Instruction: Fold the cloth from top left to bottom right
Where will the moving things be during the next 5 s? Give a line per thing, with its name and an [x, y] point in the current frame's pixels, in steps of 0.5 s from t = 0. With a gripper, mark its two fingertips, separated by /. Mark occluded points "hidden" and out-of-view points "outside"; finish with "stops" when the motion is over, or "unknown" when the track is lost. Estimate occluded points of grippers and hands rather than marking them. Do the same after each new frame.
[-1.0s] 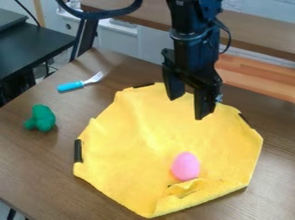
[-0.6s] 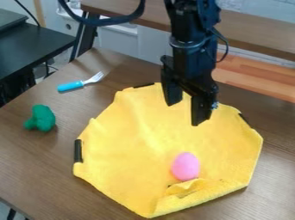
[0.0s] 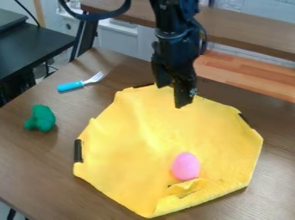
yellow cloth: [165, 148] [165, 148] [165, 148] [165, 148] [165, 148] [165, 148] [165, 148] [165, 148] [165, 148] [168, 152] [170, 155]
black robot gripper: [164, 85]/[183, 106] [158, 83]/[174, 100] [156, 79]/[172, 96] [152, 77]/[167, 92] [148, 76]/[162, 91] [140, 75]/[155, 90] [137, 79]/[150, 91] [136, 88]/[145, 96] [149, 97]/[155, 100] [175, 111]/[182, 115] [200, 125]/[209, 131]

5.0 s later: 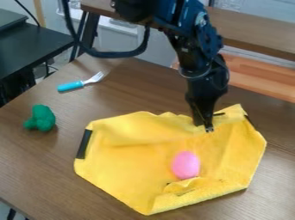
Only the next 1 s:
yellow cloth: [170, 155] [178, 165] [178, 173]
black robot gripper: [200, 125]/[209, 131] [212, 161]/[221, 172] [229, 218]/[237, 218]

